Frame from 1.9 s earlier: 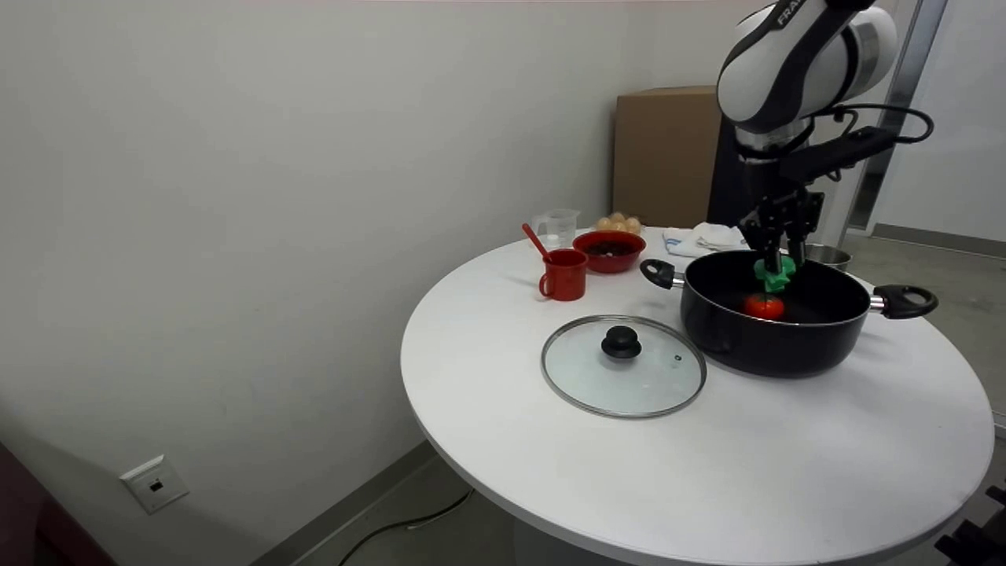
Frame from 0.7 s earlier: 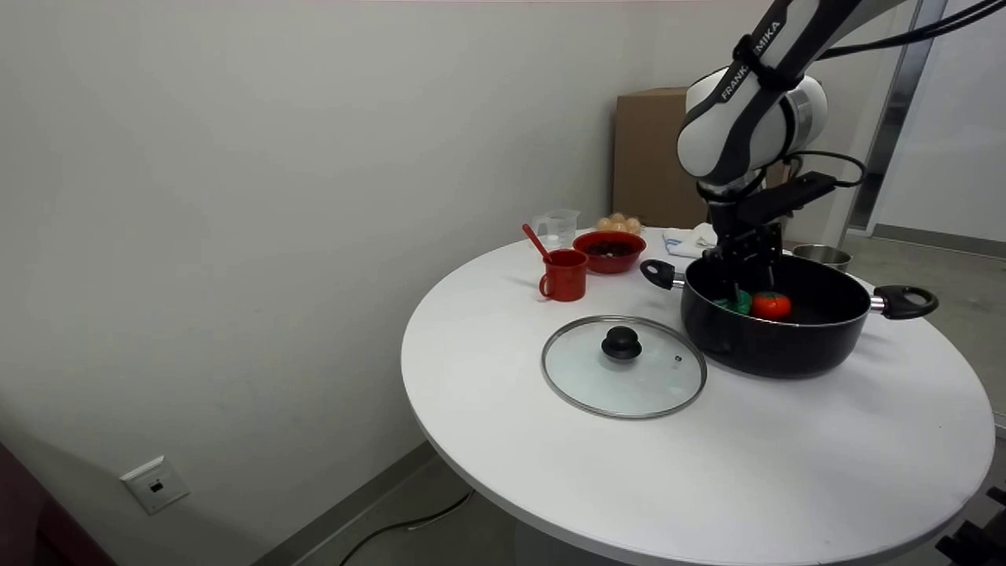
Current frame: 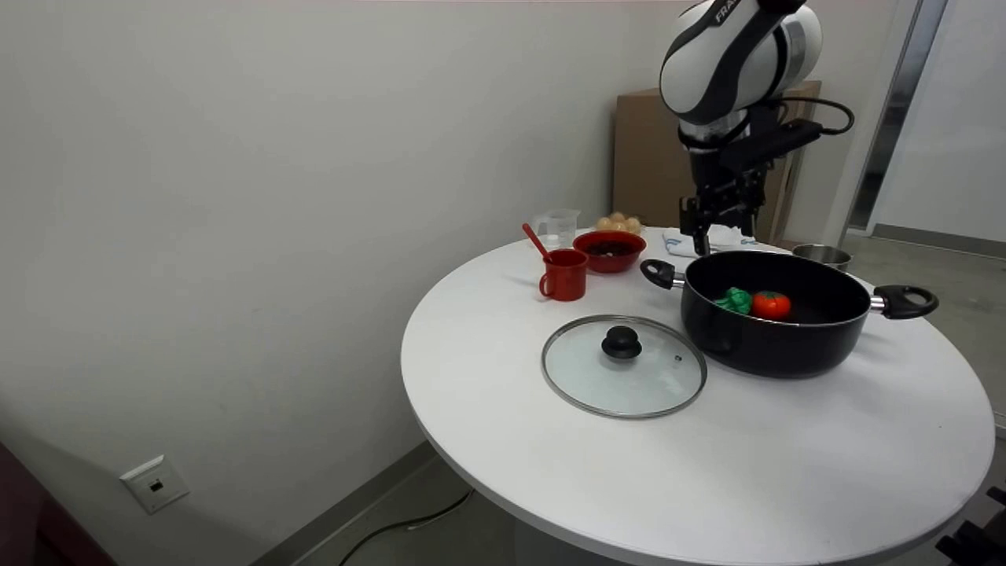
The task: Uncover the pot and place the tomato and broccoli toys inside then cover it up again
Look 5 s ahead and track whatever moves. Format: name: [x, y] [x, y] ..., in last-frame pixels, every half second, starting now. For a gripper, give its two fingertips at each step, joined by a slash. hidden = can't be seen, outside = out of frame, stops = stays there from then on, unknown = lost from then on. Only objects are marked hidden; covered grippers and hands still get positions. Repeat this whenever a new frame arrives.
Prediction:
gripper: [746, 234]/[705, 255] [702, 193]/[660, 212] [643, 193]/[598, 210] [627, 226]/[577, 243] [698, 251]/[642, 268] [710, 267]/[653, 285] [692, 248]/[638, 264] [667, 262]/[616, 278] [649, 289]/[598, 307] [662, 311]/[611, 328] [664, 323]/[612, 341]

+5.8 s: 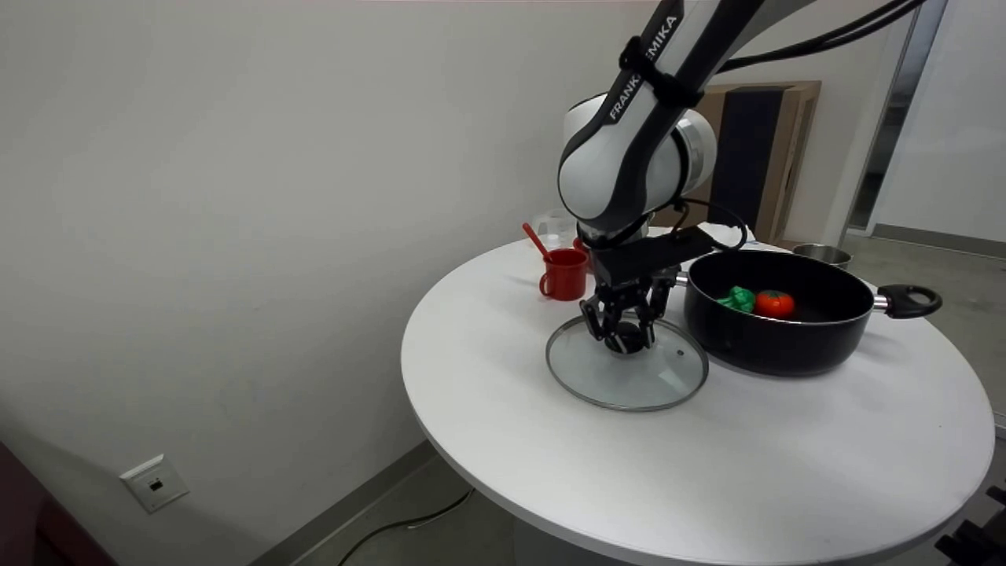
glass lid with black knob: [627, 360] [627, 360] [627, 360] [622, 359] [605, 351] [572, 316] [576, 275] [614, 228] [661, 186] [764, 179] [816, 191]
gripper: [645, 345]/[622, 353] [652, 327]/[604, 345] [648, 323]/[604, 339] [637, 328]/[611, 338] [619, 321]/[593, 330] [585, 286]/[559, 296] [568, 239]/[540, 249] [590, 180]/[560, 190] [685, 145]/[653, 154] [790, 136]/[755, 145] [846, 154]/[810, 161]

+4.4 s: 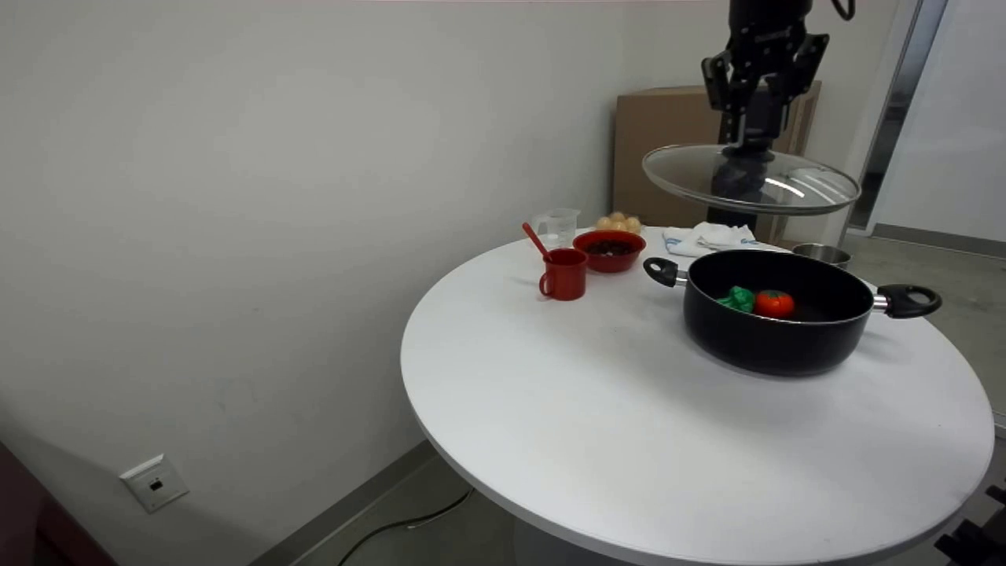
glass lid with black knob: [751, 178] [812, 186] [832, 214] [819, 230] [806, 245] [795, 259] [783, 272] [786, 278] [787, 278] [783, 280] [778, 281]
gripper: [774, 137]/[740, 145] [838, 148]/[802, 156] [853, 180]/[817, 187] [836, 199]/[803, 206] [823, 215]/[791, 222] [802, 228]/[771, 235] [798, 238]/[768, 246] [801, 246]/[771, 255] [802, 246]/[772, 255] [799, 246]/[770, 255] [794, 248]/[765, 258]

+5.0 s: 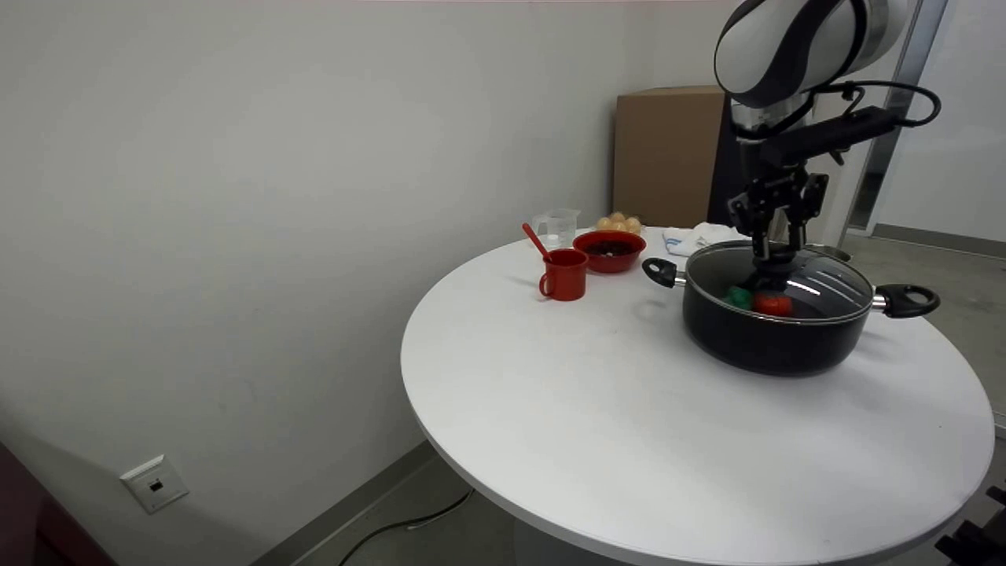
gripper: [794, 248]/[765, 258] [793, 249]/[764, 258] [789, 251]/[760, 259] [788, 253]/[758, 260] [790, 253]/[760, 261] [791, 250]/[761, 258] [794, 244]/[764, 252] [804, 241]/[774, 251] [816, 218]/[762, 238] [798, 217]/[743, 235] [794, 221]/[738, 238]

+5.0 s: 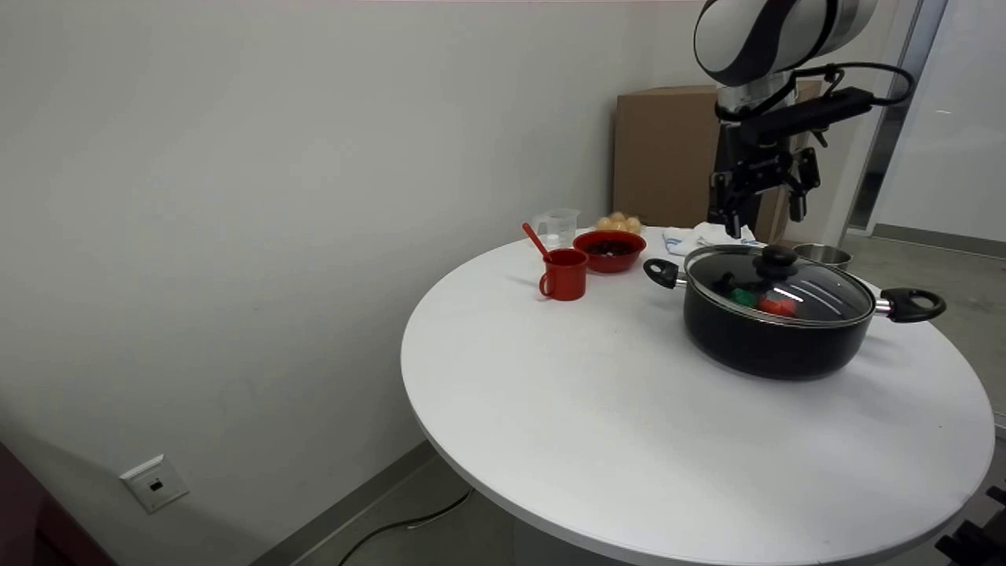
gripper: [794, 221]/[738, 238] [812, 222]/[752, 238] [829, 237]/[766, 252] [805, 248]/[770, 254] [816, 250]/[773, 255] [825, 255]/[762, 261] [802, 260]/[766, 262] [800, 258]/[766, 260] [796, 260]/[762, 261] [820, 268]/[764, 270] [823, 253]/[756, 255]

